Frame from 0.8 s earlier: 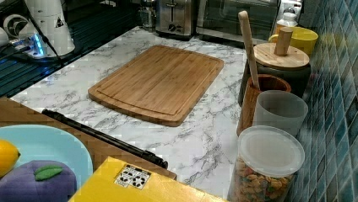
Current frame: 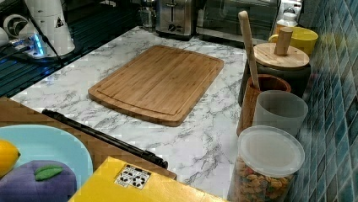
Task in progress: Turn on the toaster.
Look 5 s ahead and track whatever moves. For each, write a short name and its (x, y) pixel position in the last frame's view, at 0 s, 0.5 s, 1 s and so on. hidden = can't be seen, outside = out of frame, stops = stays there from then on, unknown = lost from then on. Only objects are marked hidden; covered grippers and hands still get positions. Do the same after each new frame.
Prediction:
toaster lever: (171, 5) (171, 5) (171, 5) (171, 5) (171, 5) (171, 5) (171, 5) (171, 9) (171, 12) (171, 15) (171, 18)

